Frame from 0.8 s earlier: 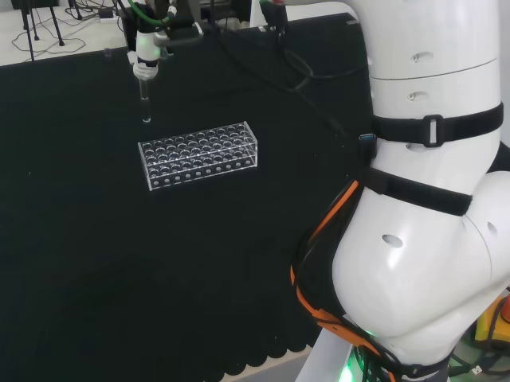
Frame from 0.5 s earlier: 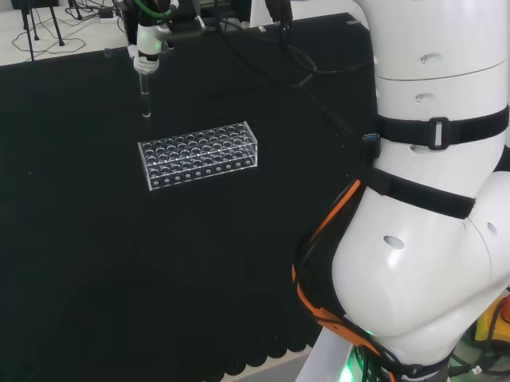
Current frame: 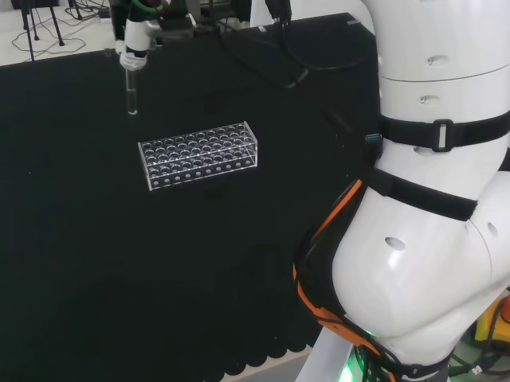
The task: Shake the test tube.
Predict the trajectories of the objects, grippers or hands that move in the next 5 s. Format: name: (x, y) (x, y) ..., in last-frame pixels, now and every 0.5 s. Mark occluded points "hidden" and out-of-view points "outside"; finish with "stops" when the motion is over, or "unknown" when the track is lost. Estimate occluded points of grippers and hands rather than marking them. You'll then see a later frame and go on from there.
clear glass test tube: (131, 87) (118, 86) (158, 87) (232, 68) (228, 46) (173, 31) (118, 17) (113, 42) (143, 58) (200, 57) (214, 53)
robot's hand: (138, 58) (106, 53) (161, 63) (235, 43) (271, 15) (214, 3) outside (85, 12) (142, 35) (217, 28) (208, 30)

